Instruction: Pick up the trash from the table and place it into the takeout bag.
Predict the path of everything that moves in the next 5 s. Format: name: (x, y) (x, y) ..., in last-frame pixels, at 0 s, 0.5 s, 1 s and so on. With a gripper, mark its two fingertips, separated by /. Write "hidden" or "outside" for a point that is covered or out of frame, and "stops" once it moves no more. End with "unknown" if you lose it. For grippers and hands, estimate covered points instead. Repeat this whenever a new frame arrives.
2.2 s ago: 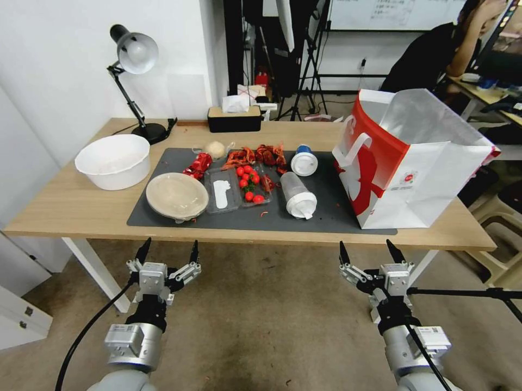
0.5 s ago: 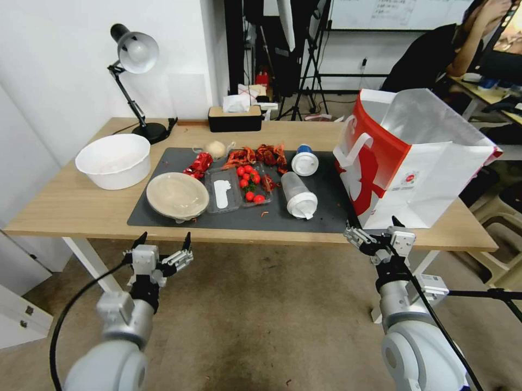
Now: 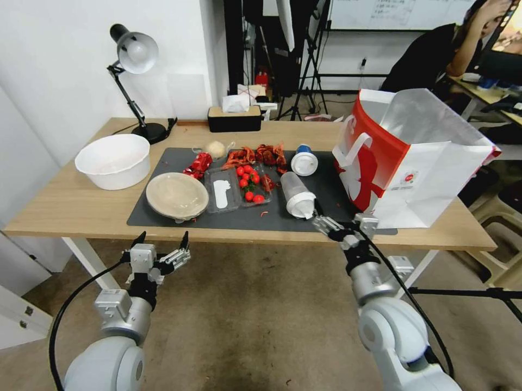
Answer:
clear plastic cup with white lid: (298, 195) (298, 195) (298, 195) (299, 193) (322, 139) (400, 75) hidden hidden hidden hidden hidden
robot's right gripper: (352, 204)/(317, 201) (329, 195)/(296, 193) (316, 197)/(285, 194) (309, 199)/(288, 197) (315, 164)/(293, 163) (425, 82)/(399, 74) (447, 113)/(416, 101) (448, 102)/(414, 83) (390, 133)/(351, 132) (376, 203)/(333, 206) (368, 239)/(327, 238)

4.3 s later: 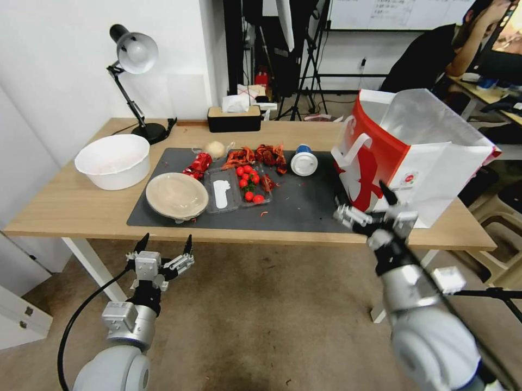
robot's right gripper: (380, 178)/(337, 180) (369, 229)/(327, 230) (369, 240)/(328, 239) (369, 215)/(328, 213) (365, 193)/(327, 189) (353, 175)/(319, 169) (351, 164)/(320, 158) (341, 164)/(310, 158) (328, 166)/(297, 160) (322, 164)/(292, 158) (324, 164)/(294, 159)

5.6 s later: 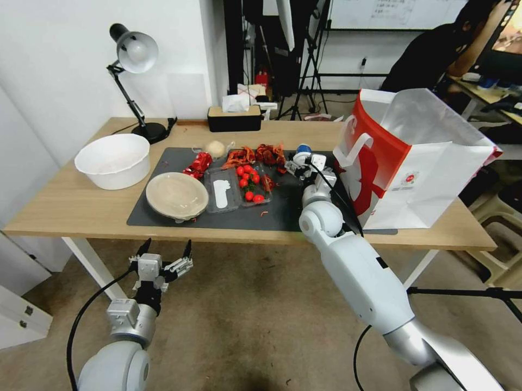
blue paper cup with white lid: (304, 160) (304, 160) (304, 160) (303, 160) (303, 160) (304, 142) (306, 123) (308, 104) (392, 67) (442, 80) hidden
robot's right gripper: (321, 160)/(292, 154) (319, 155)/(290, 150) (319, 154)/(290, 149) (317, 157)/(289, 152) (315, 161)/(288, 156) (311, 158)/(290, 155) (312, 150)/(292, 147) (315, 107)/(292, 103) (420, 61)/(390, 54) (444, 101)/(410, 93) (449, 89)/(407, 75)

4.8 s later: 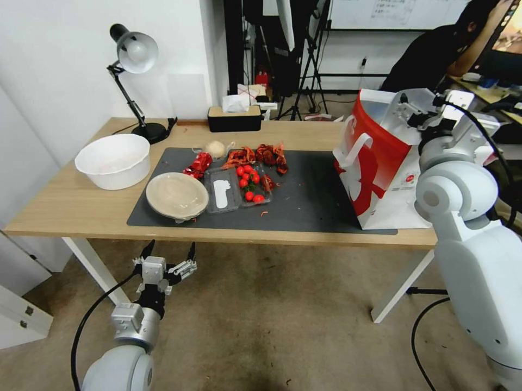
beige takeout bowl: (177, 196) (177, 196) (177, 196) (177, 196) (177, 196) (177, 196) (175, 196) (172, 195) (169, 195) (178, 192) (201, 161)
robot's left gripper: (156, 241)/(194, 243) (157, 241)/(195, 243) (158, 241)/(196, 243) (157, 241)/(195, 243) (156, 239)/(194, 242) (152, 230)/(192, 235) (164, 207)/(197, 227) (171, 206)/(189, 219) (180, 214)/(182, 215) (182, 212)/(182, 212) (198, 181)/(198, 181)
robot's right gripper: (449, 104)/(404, 94) (419, 66)/(382, 53) (368, 149)/(325, 158) (380, 211)/(335, 215) (383, 240)/(341, 239) (384, 237)/(342, 236) (386, 231)/(343, 229) stops

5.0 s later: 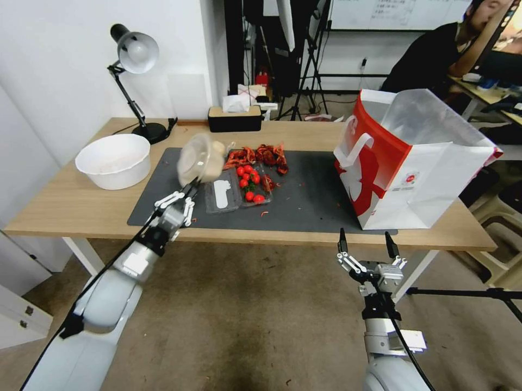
beige takeout bowl: (201, 161) (245, 134) (329, 95) (407, 82) hidden hidden hidden hidden hidden hidden hidden
robot's left gripper: (198, 181)/(198, 181) (238, 146)/(238, 146) (314, 95)/(314, 95) (397, 82)/(397, 82) (408, 101)/(417, 108) (359, 86)/(386, 105) (274, 116)/(308, 134) (210, 146)/(244, 160) (196, 158)/(230, 170) (160, 188)/(196, 196) (141, 228)/(179, 233)
robot's right gripper: (384, 233)/(342, 230) (387, 236)/(345, 232) (389, 238)/(347, 234) (393, 238)/(351, 233) stops

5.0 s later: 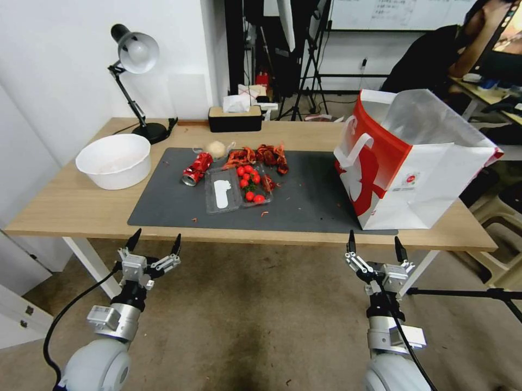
red soda can: (197, 169) (197, 169) (197, 169) (197, 169) (197, 169) (197, 169) (234, 142) (281, 108) (338, 77) (403, 77) hidden
robot's left gripper: (141, 228)/(179, 233) (149, 215)/(186, 222) (168, 189)/(200, 196) (166, 183)/(196, 189) (172, 174)/(201, 178) (183, 175)/(204, 178) (189, 172)/(203, 175) (225, 128)/(240, 135) (306, 89)/(322, 99) (354, 80)/(371, 92) (400, 101)/(426, 122)

